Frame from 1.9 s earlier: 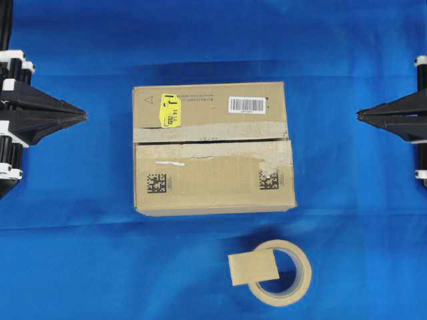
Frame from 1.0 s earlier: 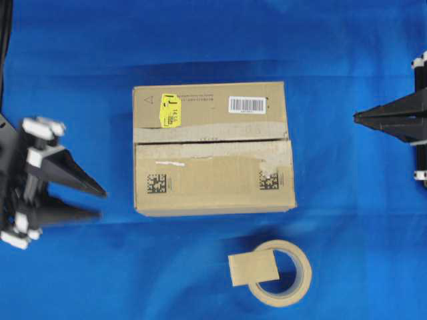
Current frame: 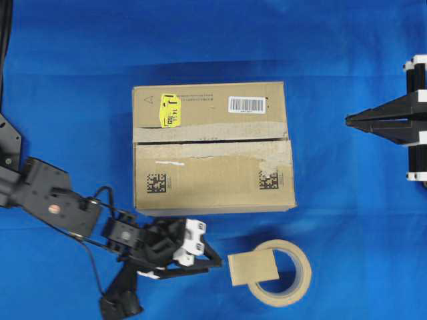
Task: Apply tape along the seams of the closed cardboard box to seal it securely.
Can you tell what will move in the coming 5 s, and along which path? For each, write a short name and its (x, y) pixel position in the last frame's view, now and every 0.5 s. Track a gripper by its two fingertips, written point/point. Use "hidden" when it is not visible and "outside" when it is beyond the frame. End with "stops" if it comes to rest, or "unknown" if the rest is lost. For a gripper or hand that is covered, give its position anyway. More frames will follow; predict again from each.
beige tape strip: (254, 267) (254, 267) (254, 268) (250, 262) (236, 218) (237, 164) (225, 145) (220, 141) stops
robot's left gripper: (224, 269)/(208, 275) (246, 268)/(229, 273) (239, 274)/(237, 275) (238, 271)/(236, 271) (235, 230)/(234, 231) (237, 161)/(235, 162) (228, 144)/(226, 145) (213, 146)/(211, 147) (207, 144)/(205, 145) stops
robot's right gripper: (357, 130)/(355, 114) (357, 131)/(355, 114) (356, 132)/(354, 116) (356, 132)/(354, 116) (356, 132)/(355, 116) (356, 131)/(355, 115) (356, 131)/(355, 115) (352, 133)/(351, 117) (345, 136)/(343, 120) (327, 150)/(324, 104) (260, 151)/(258, 107)

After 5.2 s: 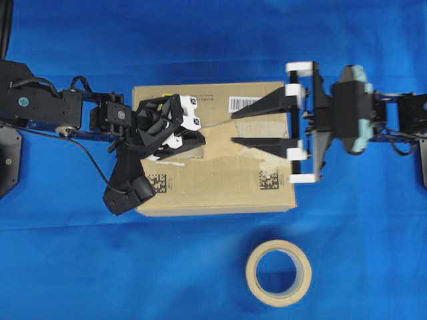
robot's left gripper: (207, 145)/(205, 146) (207, 144)/(205, 145) (207, 144)/(205, 145) (207, 140)/(205, 141) (219, 132)/(192, 147) (216, 129)/(190, 142) (210, 129)/(183, 141) (215, 120)/(192, 137) (193, 108)/(184, 138) (202, 131)/(202, 134) (218, 139)/(218, 142)
robot's right gripper: (240, 149)/(239, 106) (227, 158)/(227, 119) (225, 159)/(226, 123) (226, 159)/(229, 124) (227, 159)/(229, 124) (226, 158)/(229, 123) (227, 158)/(230, 124) (231, 158)/(234, 123) (238, 145)/(240, 106) (228, 124)/(229, 111) (213, 132)/(214, 120)

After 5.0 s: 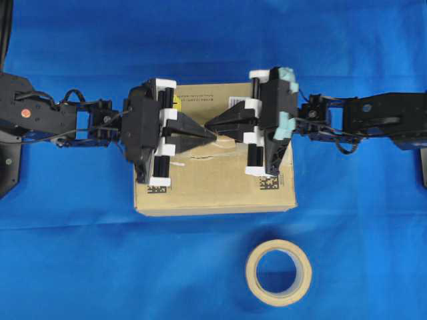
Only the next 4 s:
robot's left gripper: (218, 138)/(218, 141) (201, 136)/(201, 139) (193, 138)/(193, 141) (185, 138)/(185, 140) (197, 137)/(196, 140) (214, 161)/(213, 164) (209, 159)/(209, 162) (194, 156)/(194, 158) (191, 154)/(191, 156)
robot's right gripper: (212, 133)/(214, 120) (208, 139)/(210, 127) (221, 142)/(223, 131) (242, 141)/(244, 130) (237, 125)/(239, 112) (209, 145)/(211, 133) (214, 154)/(216, 143) (233, 160)/(235, 149) (240, 161)/(243, 149)

